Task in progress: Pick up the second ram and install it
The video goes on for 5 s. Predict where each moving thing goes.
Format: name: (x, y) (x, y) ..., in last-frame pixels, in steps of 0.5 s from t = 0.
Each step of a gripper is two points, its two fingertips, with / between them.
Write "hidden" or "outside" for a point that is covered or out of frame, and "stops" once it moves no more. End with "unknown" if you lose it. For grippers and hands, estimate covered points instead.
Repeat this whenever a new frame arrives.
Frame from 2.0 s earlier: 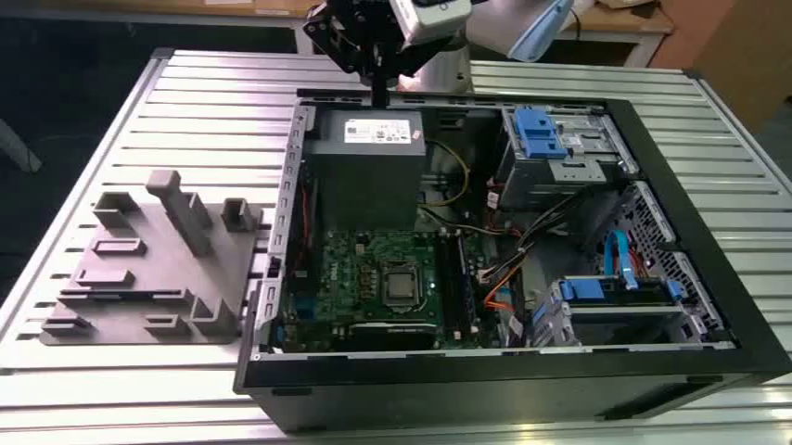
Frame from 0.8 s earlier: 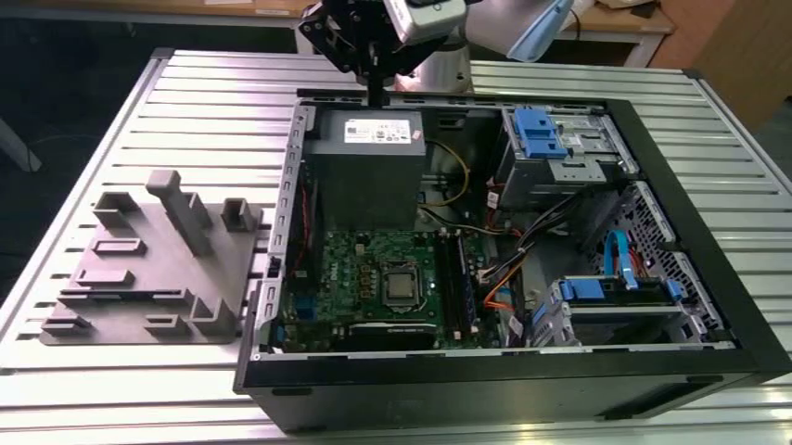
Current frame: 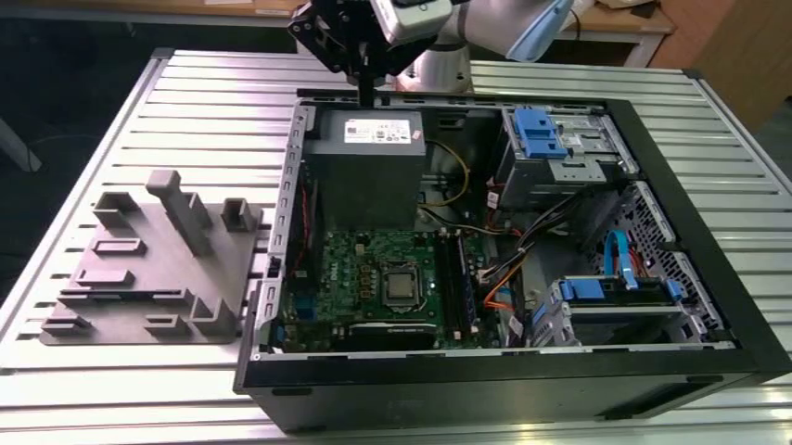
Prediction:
gripper: (367, 111)/(367, 111) (361, 111)/(361, 111) (354, 111)/(354, 111) (349, 111)/(349, 111) (344, 112)/(344, 112) (338, 112)/(338, 112) (334, 112)/(334, 112) (329, 112)/(329, 112) (321, 112)/(321, 112) (313, 113)/(313, 113) (305, 113)/(305, 113)

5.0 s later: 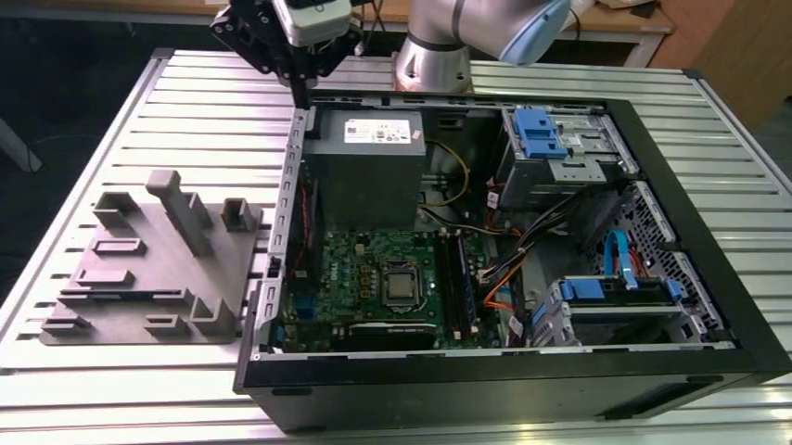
gripper: (305, 113)/(305, 113) (296, 114)/(296, 114) (285, 114)/(285, 114) (272, 115)/(272, 115) (259, 115)/(259, 115) (247, 116)/(247, 116) (234, 117)/(234, 117) (224, 120)/(224, 120) (217, 125)/(217, 125) (211, 132)/(211, 132) (210, 132)/(210, 132)

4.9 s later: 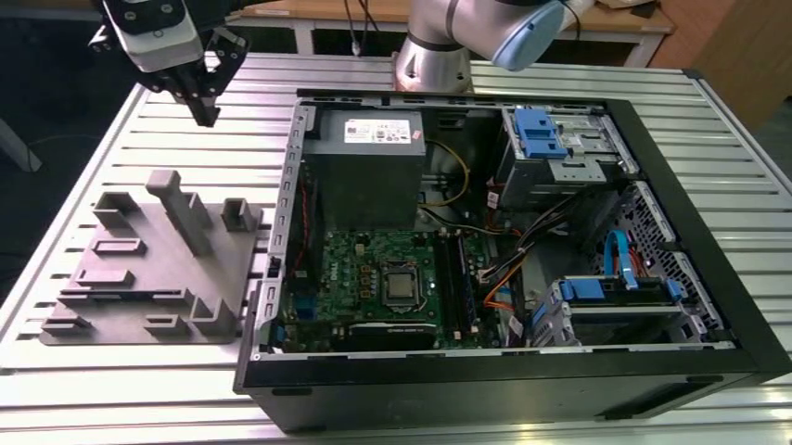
gripper: (210, 132)/(210, 132) (209, 134)/(209, 134) (205, 138)/(205, 138) (195, 142)/(195, 142) (183, 146)/(183, 146) (175, 151)/(175, 151) (169, 156)/(169, 156) (162, 160)/(162, 160) (151, 165)/(151, 165) (140, 169)/(140, 169) (130, 175)/(130, 175)

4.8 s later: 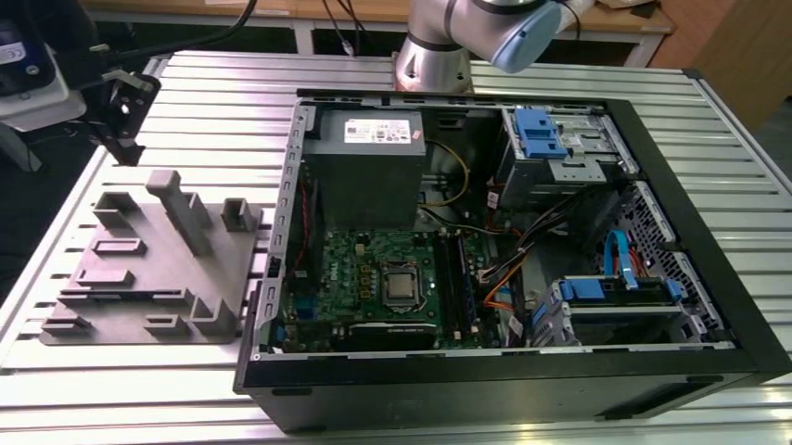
gripper: (134, 173)/(134, 173) (126, 180)/(126, 180) (118, 187)/(118, 187) (112, 195)/(112, 195) (108, 204)/(108, 204) (104, 212)/(104, 212) (102, 220)/(102, 220) (101, 227)/(101, 227) (102, 234)/(102, 234) (102, 240)/(102, 240) (103, 244)/(103, 244)

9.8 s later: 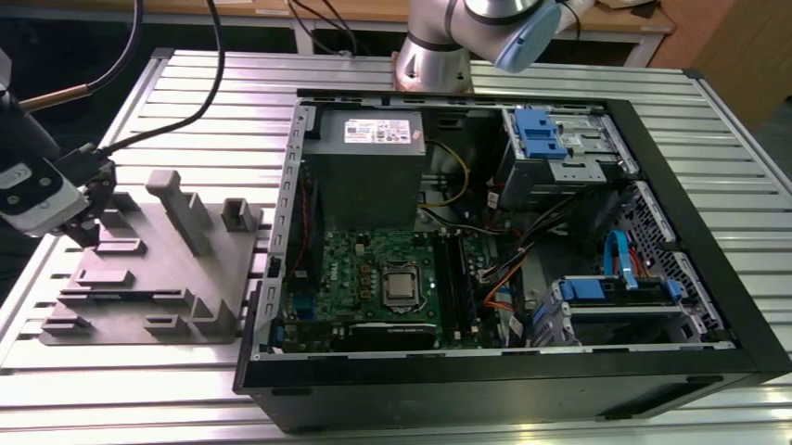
gripper: (96, 251)/(96, 251) (96, 253)/(96, 253) (96, 255)/(96, 255) (96, 257)/(96, 257) (96, 259)/(96, 259) (95, 261)/(95, 261) (94, 262)/(94, 262) (94, 264)/(94, 264) (93, 266)/(93, 266) stops

